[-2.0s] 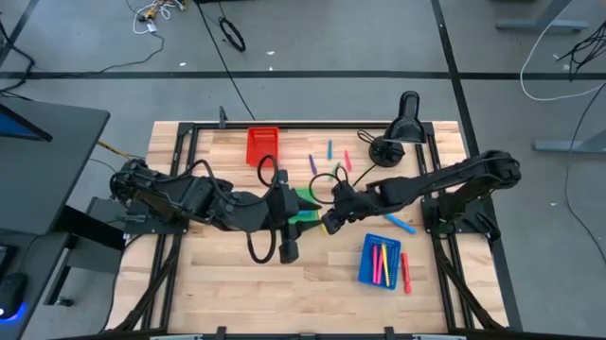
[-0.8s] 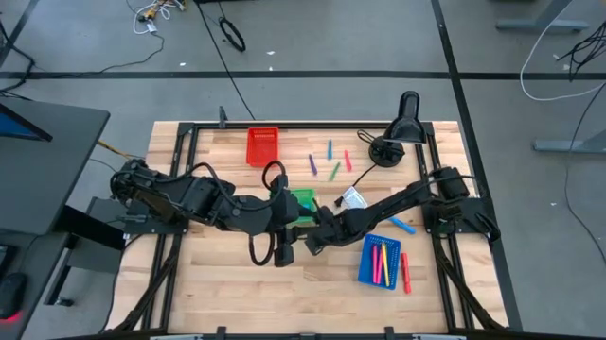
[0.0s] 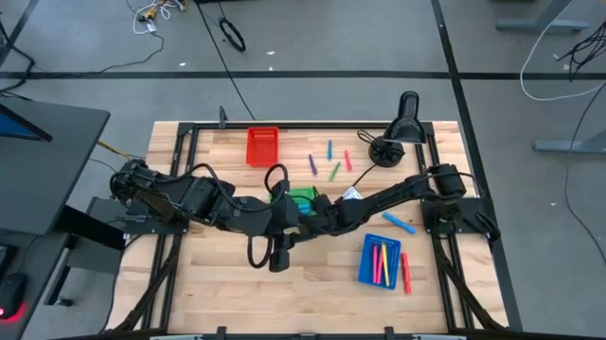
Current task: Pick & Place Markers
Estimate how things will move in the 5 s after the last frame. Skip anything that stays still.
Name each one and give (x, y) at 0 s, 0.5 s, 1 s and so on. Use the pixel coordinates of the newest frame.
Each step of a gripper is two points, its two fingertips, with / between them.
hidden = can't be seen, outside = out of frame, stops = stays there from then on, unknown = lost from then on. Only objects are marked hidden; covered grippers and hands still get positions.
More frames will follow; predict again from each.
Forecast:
yellow marker: hidden hidden hidden hidden hidden (353, 234) (371, 257) (380, 271) (379, 277) (375, 275) (371, 267)
robot's right gripper: (312, 223)/(322, 218) (315, 223)/(325, 219) (326, 226)/(327, 225) (338, 231)/(340, 230) (344, 228)/(345, 227) (363, 234)/(363, 232) (384, 247)/(383, 246) (394, 256)/(393, 256) (386, 262)/(385, 262) (380, 262)/(378, 262) (380, 254)/(376, 252)

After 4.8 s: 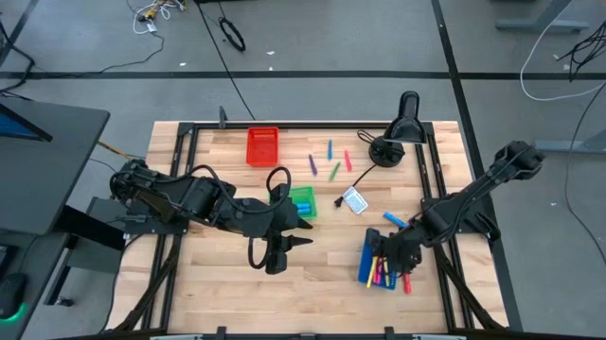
robot's left gripper: (312, 228)/(312, 241) (312, 228)/(312, 240) (312, 227)/(312, 240) (316, 220)/(316, 233) (317, 215)/(317, 228) (316, 202)/(318, 215) (316, 194)/(321, 216) (317, 197)/(322, 220) stops
robot's right gripper: (377, 256)/(376, 256) (382, 253)/(373, 248) (385, 249)/(375, 238) (381, 250)/(382, 236) (388, 243)/(396, 233) (403, 224)/(411, 213) (406, 211)/(414, 200) (397, 217)/(404, 206) (397, 222)/(404, 212) (391, 224)/(398, 214) (391, 224)/(398, 214)

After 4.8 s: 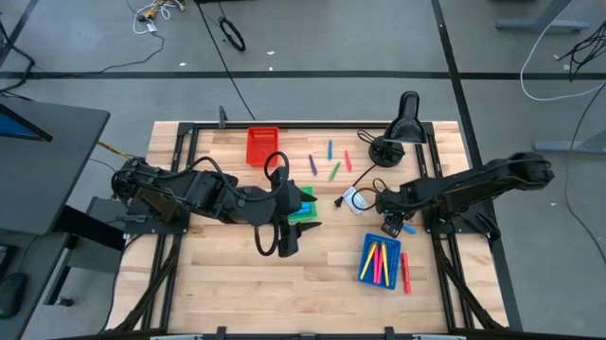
thick blue marker: (399, 223) (399, 223) (400, 222) (403, 220) (391, 209) (368, 202) (338, 207) (324, 209) stops
robot's left gripper: (316, 200)/(320, 223) (314, 200)/(318, 223) (314, 200)/(318, 223) (304, 199)/(307, 221) (295, 194)/(297, 216) (297, 194)/(299, 216) (300, 193)/(302, 215) (303, 193)/(306, 215) (305, 193)/(307, 214) (310, 196)/(311, 217) (309, 197)/(310, 207)
robot's right gripper: (391, 224)/(398, 214) (394, 223)/(400, 215) (397, 223)/(401, 217) (399, 220)/(400, 219) (384, 208)/(385, 206) (362, 203)/(363, 201) (332, 209)/(332, 206) (317, 212)/(318, 210) stops

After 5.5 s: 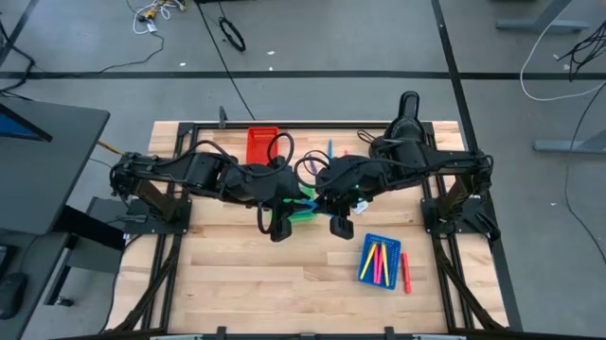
thick blue marker: (320, 207) (315, 197) (309, 189) (304, 188) (300, 190) (295, 191) (289, 191) (287, 193) (290, 197) stops
robot's left gripper: (309, 198)/(310, 205) (305, 191)/(306, 197) (296, 183)/(298, 190) (292, 178)/(293, 185) (288, 183)/(289, 189) (282, 189)/(283, 194) (271, 188)/(273, 192) (278, 192)/(279, 197) (279, 193)/(281, 202) (282, 190)/(284, 204) (299, 202)/(300, 217)
robot's right gripper: (315, 211)/(315, 207) (320, 212)/(321, 196) (332, 203)/(334, 188) (338, 201)/(339, 185) (340, 202)/(341, 186) (340, 202)/(341, 187) (335, 201)/(335, 185) (335, 202)/(334, 185) (336, 202)/(336, 185) (337, 203)/(337, 185) (352, 218)/(350, 200)

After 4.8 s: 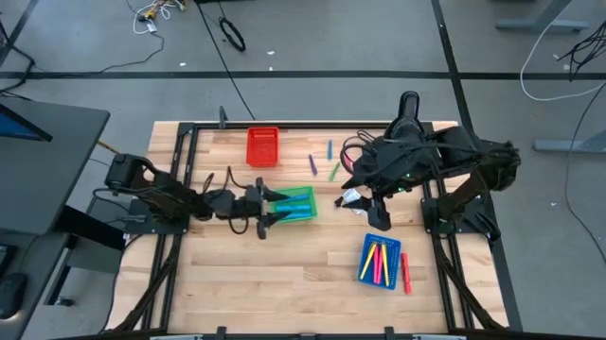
robot's left gripper: (290, 198)/(292, 213) (312, 210)/(311, 226) (327, 215)/(326, 233) (332, 202)/(332, 221) (331, 201)/(332, 220) (331, 198)/(333, 216) (330, 200)/(333, 219) (331, 196)/(333, 214) stops
robot's right gripper: (344, 207)/(344, 190) (370, 235)/(365, 218) (390, 258)/(379, 241) (419, 281)/(402, 269) (442, 275)/(425, 268) (431, 278)/(415, 273) (423, 275)/(408, 272) (421, 279)/(408, 278) (416, 278)/(403, 278) (412, 278)/(399, 278) (411, 277)/(405, 277)

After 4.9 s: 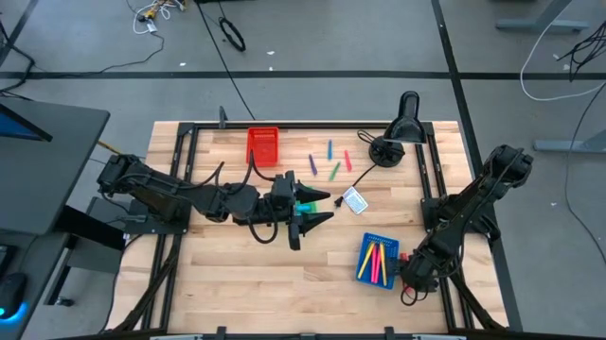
thick red marker: (406, 274) (414, 284) (409, 286) (385, 270) (364, 245) (347, 218) (336, 204) (329, 196) (322, 189) (316, 190) (300, 193)
robot's left gripper: (331, 195)/(334, 214) (331, 196)/(334, 214) (331, 197)/(333, 216) (331, 200)/(333, 219) (332, 205)/(333, 224) (332, 208)/(332, 228) (333, 191)/(334, 212) (332, 184)/(335, 204) (333, 188)/(334, 197) (330, 196)/(331, 201) (306, 198)/(306, 203)
robot's right gripper: (412, 277)/(403, 277) (413, 283)/(410, 282) (413, 299)/(410, 296) (379, 276)/(378, 272) (355, 242)/(355, 238) (341, 214)/(341, 211) (323, 193)/(323, 189) (318, 186)/(319, 182) (316, 188)/(316, 184) (317, 195)/(318, 183) (321, 200)/(322, 188)

